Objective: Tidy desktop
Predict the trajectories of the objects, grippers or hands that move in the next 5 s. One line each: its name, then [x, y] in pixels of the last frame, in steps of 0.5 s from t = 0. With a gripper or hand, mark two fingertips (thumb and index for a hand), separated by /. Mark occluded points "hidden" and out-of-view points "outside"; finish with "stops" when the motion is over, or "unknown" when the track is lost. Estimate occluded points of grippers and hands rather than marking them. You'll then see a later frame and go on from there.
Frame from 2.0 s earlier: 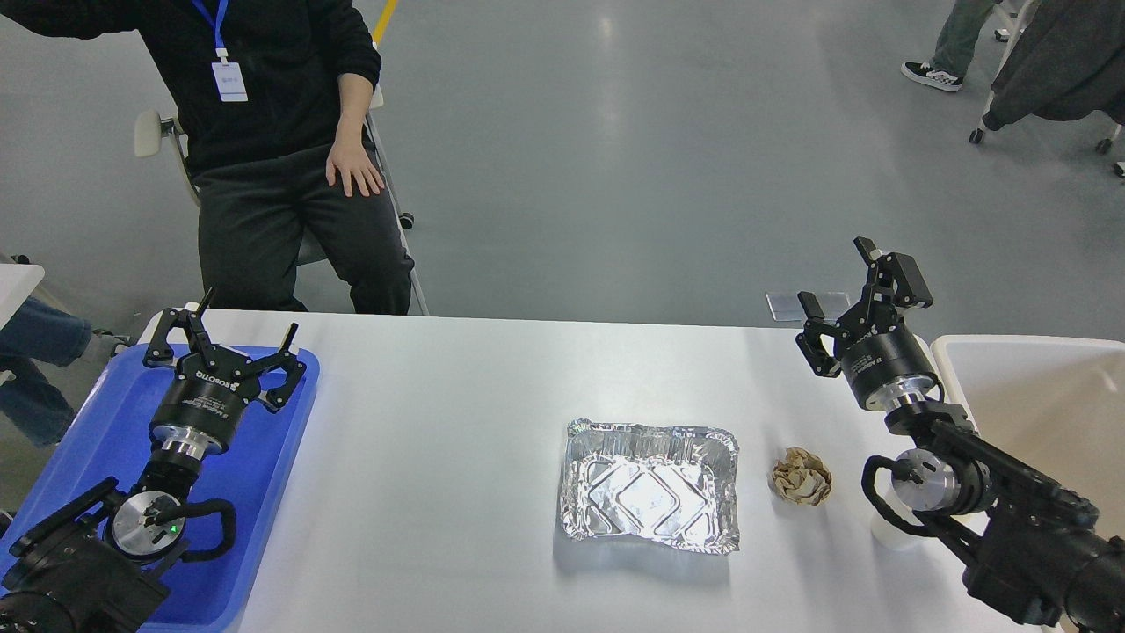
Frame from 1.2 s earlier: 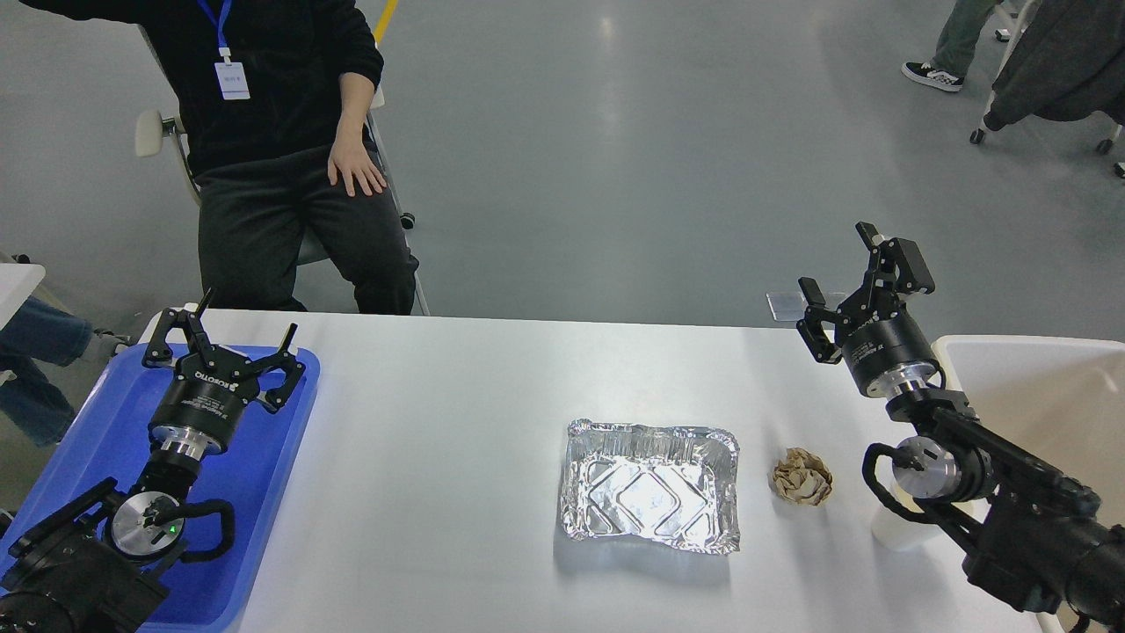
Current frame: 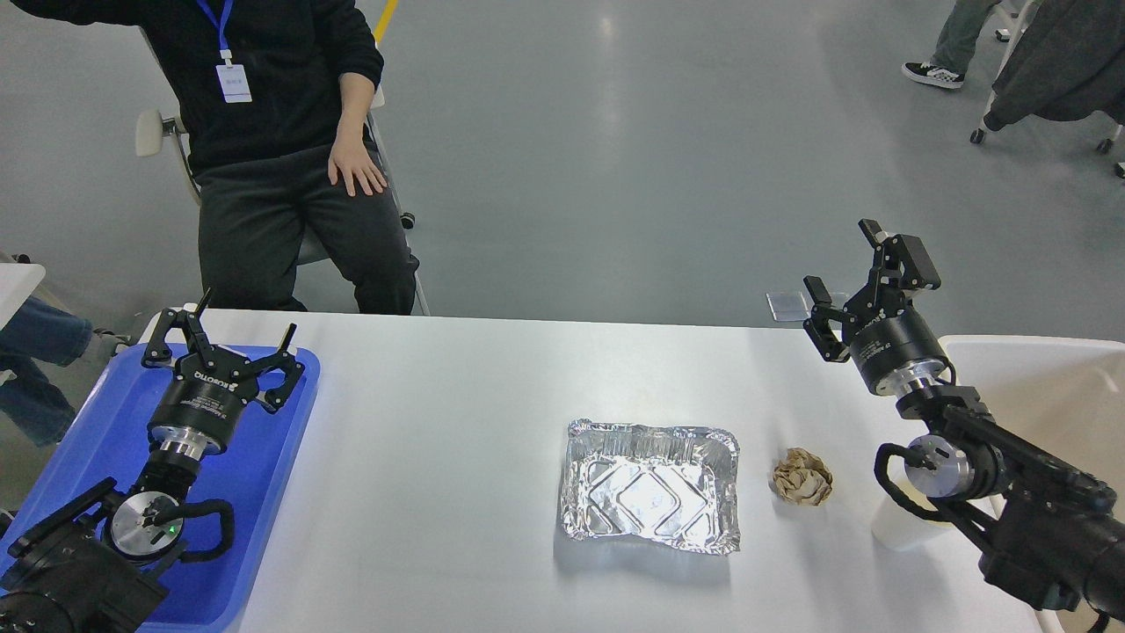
human hand: [334, 185]/[352, 195] [282, 85]/[268, 108] outside outside outside outside outside outside outside outside outside
robot's right gripper: [879, 213]/[827, 264] [871, 209]/[824, 263] [838, 241]/[827, 304] [829, 241]/[850, 299] [812, 274]/[871, 304] [824, 349]/[904, 355] [873, 394]/[956, 390] [905, 357]/[989, 354] [896, 378]/[976, 381] [898, 382]/[976, 394] [935, 421]/[1014, 430]

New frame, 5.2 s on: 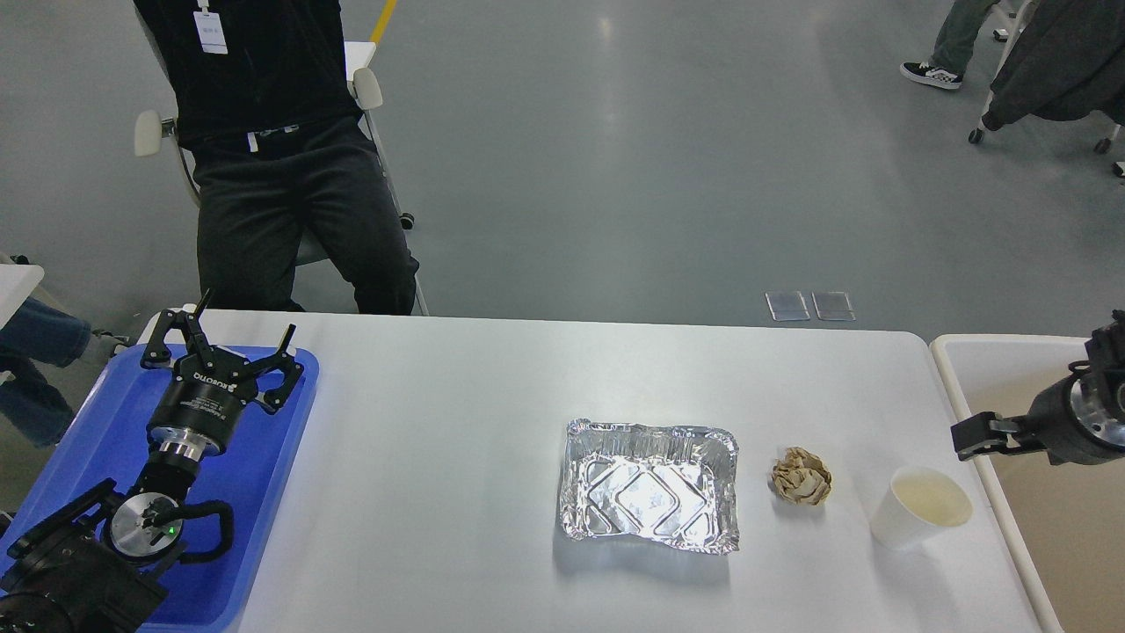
white paper cup: [921, 508] [921, 508] [921, 508] [919, 506] [913, 498] [912, 478] [904, 411] [907, 337] [930, 267] [994, 239] [1085, 268]
robot's right gripper: [945, 439]/[1025, 444] [904, 469]/[978, 473] [898, 474]/[967, 479] [914, 493]/[927, 493] [926, 486]/[926, 486] [919, 465]/[919, 465] [911, 388]/[911, 388] [916, 305]/[916, 305] [933, 223]/[933, 223] [1006, 224]/[1006, 224] outside

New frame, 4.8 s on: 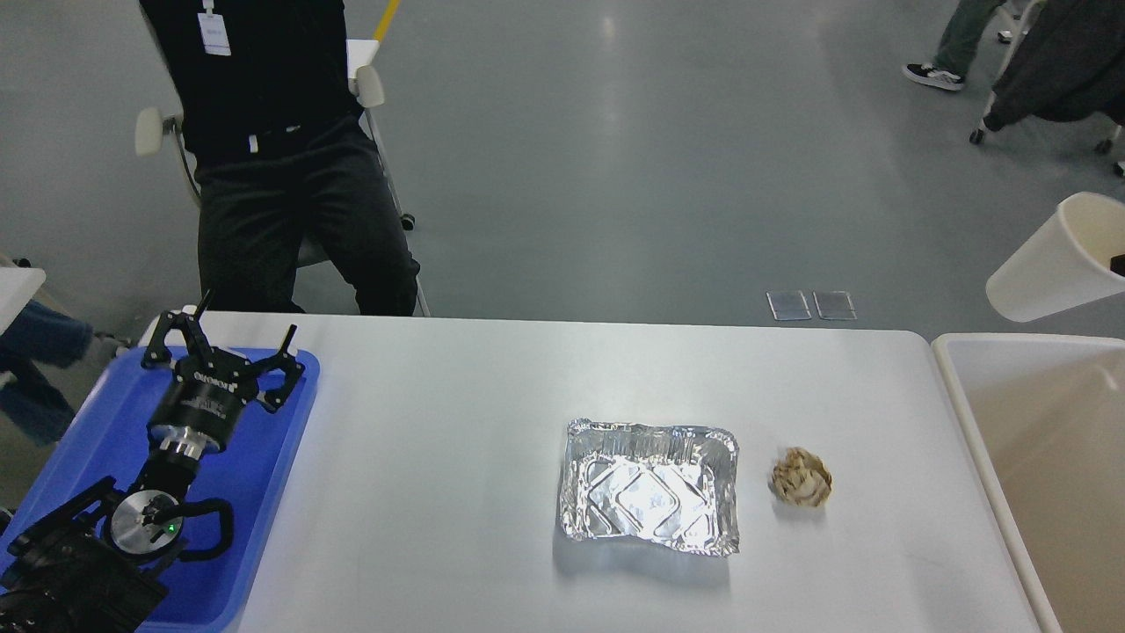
white paper cup: [1065, 257] [1123, 290] hidden hidden hidden [1116, 496] hidden hidden hidden hidden hidden
robot's right gripper: [1119, 256]/[1119, 256] outside outside outside outside outside outside [1093, 358]/outside [1034, 304]/[1102, 344] [947, 342]/[1029, 367] [911, 344]/[1004, 356]

